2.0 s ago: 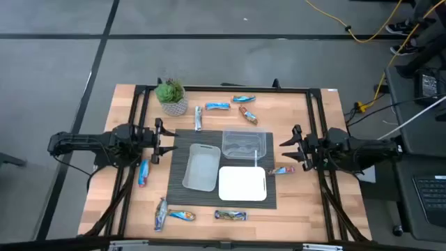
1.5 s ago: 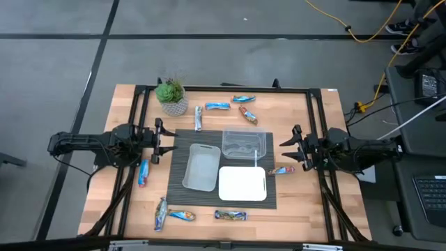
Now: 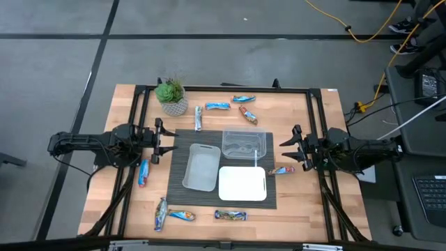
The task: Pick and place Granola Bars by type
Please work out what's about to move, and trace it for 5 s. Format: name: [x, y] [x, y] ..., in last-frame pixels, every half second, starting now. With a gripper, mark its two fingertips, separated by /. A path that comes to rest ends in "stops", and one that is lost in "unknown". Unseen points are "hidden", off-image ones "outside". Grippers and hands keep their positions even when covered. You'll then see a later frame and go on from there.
robot's left gripper: [180, 137]/[179, 147] [180, 137]/[179, 147] [180, 137]/[179, 147] [180, 137]/[179, 147] [180, 137]/[179, 147] [180, 137]/[179, 147] [179, 134]/[178, 145] [178, 128]/[179, 138] [176, 122]/[179, 131] stops
robot's right gripper: [282, 154]/[280, 146] [282, 154]/[280, 146] [282, 154]/[280, 146] [282, 154]/[280, 146] [282, 154]/[280, 146] [282, 154]/[280, 146] [282, 153]/[280, 145] [284, 147]/[282, 138] [282, 150]/[280, 136] [287, 159]/[289, 147] [289, 174]/[290, 161]

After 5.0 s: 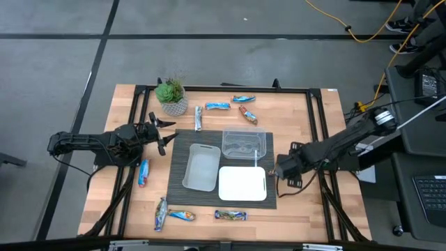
brown and blue granola bar: [282, 170] hidden hidden hidden hidden hidden [281, 146] [280, 143] [276, 129] [259, 110] [247, 115]
robot's right gripper: [289, 174]/[290, 161] [278, 174]/[279, 162] [276, 175]/[278, 164] [275, 174]/[276, 170] [277, 174]/[277, 173] [274, 168]/[275, 167] [274, 152]/[275, 151] [276, 145]/[276, 144] [271, 127]/[271, 126] [252, 110]/[253, 109] [242, 119]/[243, 118]

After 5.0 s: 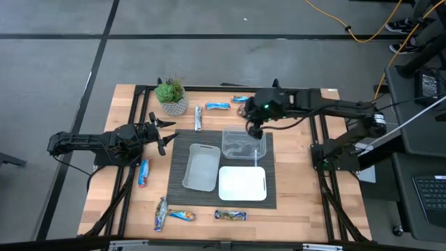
brown and blue granola bar: [247, 115] hidden hidden hidden [240, 143] stops
robot's right gripper: [242, 119]/[243, 118] [241, 135]/[241, 134] [241, 138]/[241, 138] [241, 139]/[241, 138] [240, 140]/[241, 137] [240, 141]/[241, 134] [240, 129]/[242, 121] [244, 118]/[246, 110] [250, 98]/[253, 91] [246, 96]/[250, 89] [246, 106]/[249, 100]

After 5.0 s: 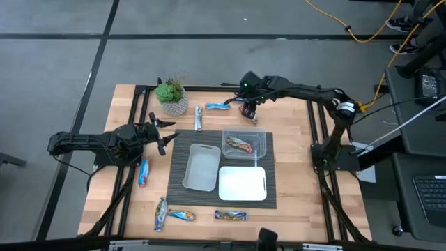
brown and blue granola bar: [248, 114] [248, 114] [248, 114] [249, 115] [249, 115] [250, 115] [251, 115] [254, 115] [258, 114] [261, 115] [263, 116]
robot's right gripper: [246, 106]/[249, 100] [246, 113]/[248, 107] [244, 112]/[246, 106] [242, 112]/[247, 103] [243, 114]/[248, 106] [244, 117]/[248, 109] [244, 116]/[246, 111] [245, 115]/[247, 113] [251, 113]/[252, 112] [254, 106]/[255, 104] [260, 113]/[260, 111]

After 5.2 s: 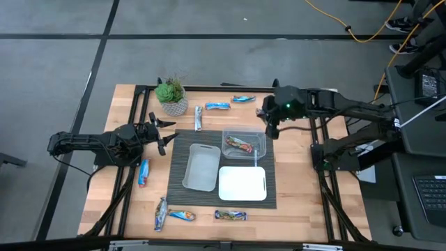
brown and blue granola bar: [264, 116] [258, 122] [251, 127] [244, 128] [242, 131] [243, 137] [242, 140] stops
robot's right gripper: [256, 117]/[257, 115] [240, 127]/[240, 125] [241, 129]/[241, 127] [235, 129]/[235, 127] [235, 132]/[235, 130] [240, 136]/[240, 134] [240, 138]/[240, 136] [240, 141]/[242, 134] [240, 145]/[243, 135] [245, 131]/[248, 122] [255, 131]/[258, 122]

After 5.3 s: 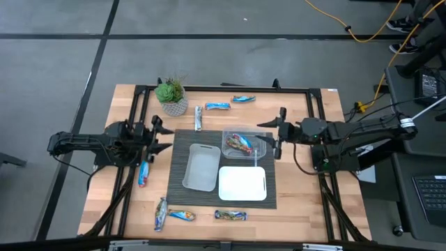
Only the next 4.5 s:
robot's left gripper: [175, 133]/[173, 144] [180, 138]/[178, 149] [192, 175]/[189, 185] [176, 195]/[175, 204] [173, 202]/[173, 209] [178, 201]/[178, 208] [172, 208]/[172, 216] [173, 205]/[174, 218] [174, 208]/[174, 220] [175, 213]/[176, 213]

